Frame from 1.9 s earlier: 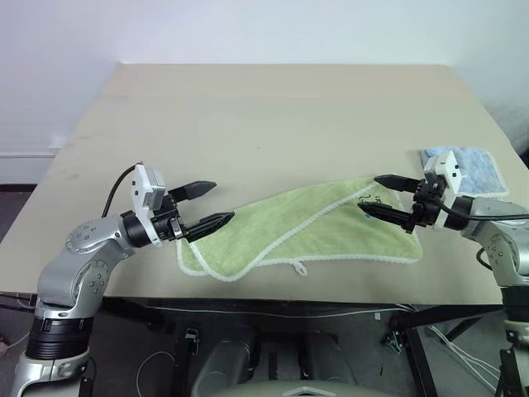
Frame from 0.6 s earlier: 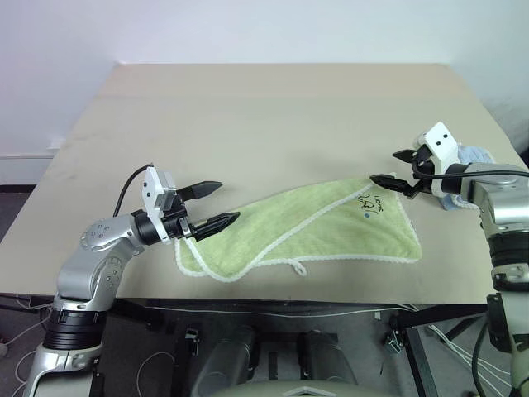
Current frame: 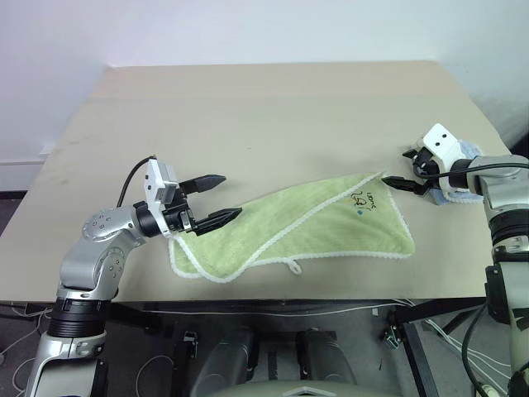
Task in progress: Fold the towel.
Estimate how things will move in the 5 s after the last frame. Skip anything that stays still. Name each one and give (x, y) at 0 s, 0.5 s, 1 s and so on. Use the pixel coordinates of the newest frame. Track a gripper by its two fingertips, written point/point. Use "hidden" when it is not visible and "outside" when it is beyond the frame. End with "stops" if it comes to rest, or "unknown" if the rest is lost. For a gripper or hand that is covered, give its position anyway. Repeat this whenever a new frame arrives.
green towel: (300, 226) (294, 226) (294, 226) (297, 221) (300, 217) (302, 204) (307, 188) (311, 171) (312, 164) (306, 139) (304, 134)
left gripper: (226, 178)/(242, 209) (231, 176)/(248, 208) (232, 175)/(250, 206) (230, 165)/(250, 196) (227, 155)/(250, 185) (232, 160)/(255, 191) (241, 187)/(261, 219) (251, 214)/(268, 248) (257, 213)/(269, 246) (263, 216)/(274, 252) (272, 209)/(284, 236)
right gripper: (402, 154)/(381, 179) (385, 153)/(367, 179) (380, 163)/(366, 179) (379, 148)/(369, 160) (377, 133)/(372, 141) (374, 108)/(370, 114) (374, 89)/(371, 94) (375, 70)/(372, 74) (376, 64)/(374, 68) (379, 11)/(376, 13) (377, 0)/(374, 3)

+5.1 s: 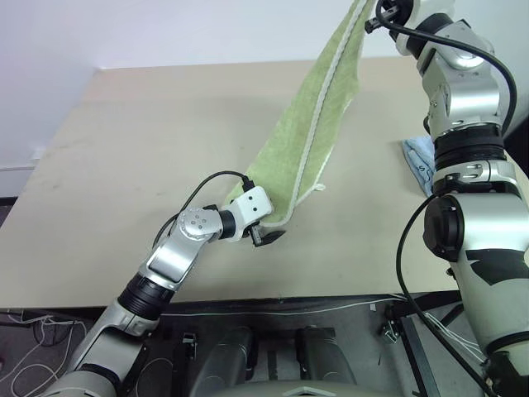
green towel: (304, 134) (304, 134) (304, 136) (297, 121) (283, 82) (279, 121) (276, 164) (287, 194) (294, 209) stops
left gripper: (274, 208)/(286, 232) (283, 218)/(288, 222) (271, 190)/(274, 193) (232, 137)/(234, 140) (159, 58)/(160, 61) (159, 91)/(160, 94) (156, 133)/(159, 136) (155, 200)/(157, 203) (175, 189)/(176, 192) (190, 203)/(189, 216) (198, 217)/(195, 247)
right gripper: (376, 0)/(374, 3) (379, 0)/(377, 3) (379, 1)/(376, 4) (391, 3)/(389, 6) (421, 7)/(418, 11) (413, 81)/(412, 85) (413, 173)/(411, 177) (434, 217)/(431, 222) (417, 218)/(415, 225) (412, 211)/(411, 218) (408, 207)/(407, 214)

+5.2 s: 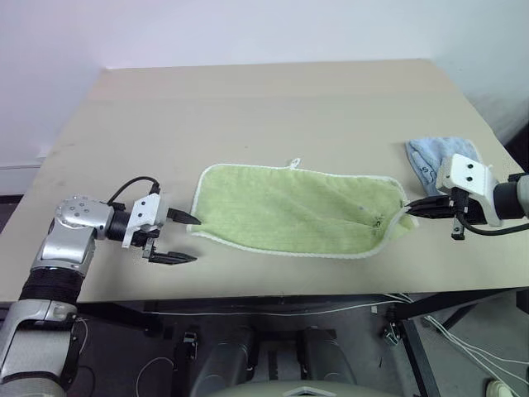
green towel: (297, 211) (297, 211) (290, 212) (288, 208) (284, 202) (282, 198) stops
left gripper: (202, 222)/(198, 259) (202, 227)/(206, 240) (172, 240)/(176, 247) (174, 207)/(177, 212) (180, 185)/(182, 188) (183, 177)/(186, 180) (180, 169)/(190, 181) (163, 126)/(185, 150) (210, 163)/(223, 196) (232, 175)/(243, 209) (232, 178)/(244, 212)
right gripper: (406, 205)/(405, 213) (405, 204)/(404, 211) (424, 212)/(421, 218) (426, 203)/(424, 209) (403, 181)/(400, 186) (388, 170)/(385, 175) (386, 164)/(377, 173) (397, 168)/(400, 175) (391, 194)/(399, 208) (378, 191)/(386, 212) (381, 184)/(386, 208)

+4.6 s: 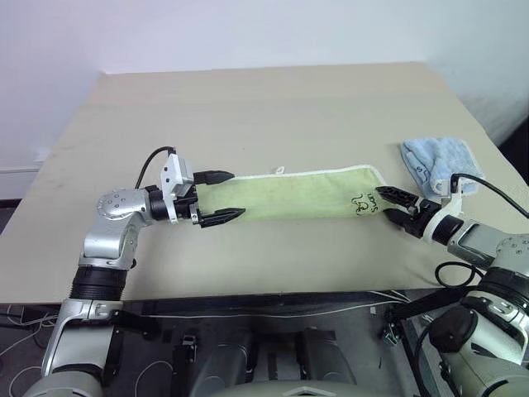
green towel: (281, 196) (285, 198) (288, 199) (284, 199) (286, 198) (281, 197) (262, 195) (258, 197) (253, 199) stops
left gripper: (235, 175)/(246, 209) (231, 179)/(243, 213) (232, 178)/(244, 213) (233, 178)/(244, 212) (231, 178)/(243, 212) (230, 178)/(241, 212) (229, 184)/(241, 218) (226, 186)/(239, 219) (224, 187)/(238, 221) (217, 190)/(232, 224) (215, 188)/(231, 222)
right gripper: (375, 189)/(383, 211) (383, 183)/(387, 207) (390, 185)/(395, 209) (388, 192)/(392, 205) (395, 196)/(397, 200) (366, 165)/(369, 170) (301, 189)/(304, 193) (289, 196)/(290, 201) (278, 203)/(276, 209) (272, 201)/(267, 217) (287, 187)/(280, 209)

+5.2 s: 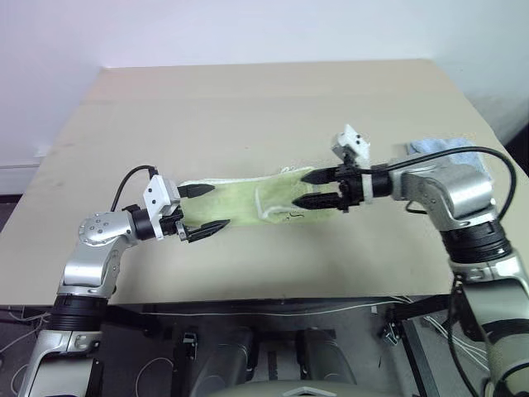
left gripper: (215, 187)/(231, 221) (216, 190)/(230, 222) (217, 192)/(231, 225) (215, 194)/(230, 227) (213, 198)/(227, 231) (213, 198)/(227, 231) (216, 194)/(229, 228) (216, 193)/(230, 226) (215, 194)/(229, 228) (203, 177)/(222, 203) (158, 193)/(182, 199)
right gripper: (300, 179)/(292, 202) (312, 194)/(310, 203) (315, 198)/(312, 206) (305, 196)/(302, 204) (283, 190)/(281, 198) (314, 167)/(312, 174) (317, 197)/(314, 204) (298, 205)/(295, 214) (260, 185)/(256, 194) (285, 161)/(275, 175) (280, 163)/(267, 188)

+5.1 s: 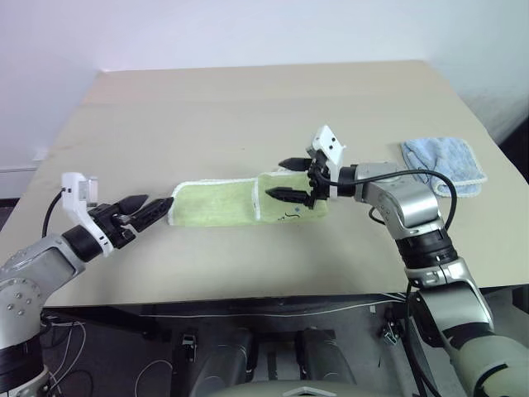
green towel: (249, 199) (250, 199) (252, 199) (254, 198) (257, 198) (257, 198) (253, 198) (237, 197) (241, 195) (255, 197) (258, 203)
left gripper: (149, 196)/(174, 198) (151, 217)/(169, 201) (164, 227)/(174, 199) (172, 225)/(182, 198) (178, 219)/(186, 193) (181, 218)/(188, 197) (183, 206)/(186, 200) (169, 179)/(172, 175) (220, 161)/(223, 158) (279, 184)/(282, 182) (292, 208)/(295, 205)
right gripper: (279, 164)/(265, 191) (282, 156)/(268, 183) (285, 155)/(271, 182) (289, 155)/(274, 181) (292, 155)/(277, 182) (293, 154)/(277, 180) (294, 153)/(277, 179) (298, 151)/(280, 178) (310, 148)/(290, 173) (339, 144)/(315, 166) (345, 146)/(321, 167)

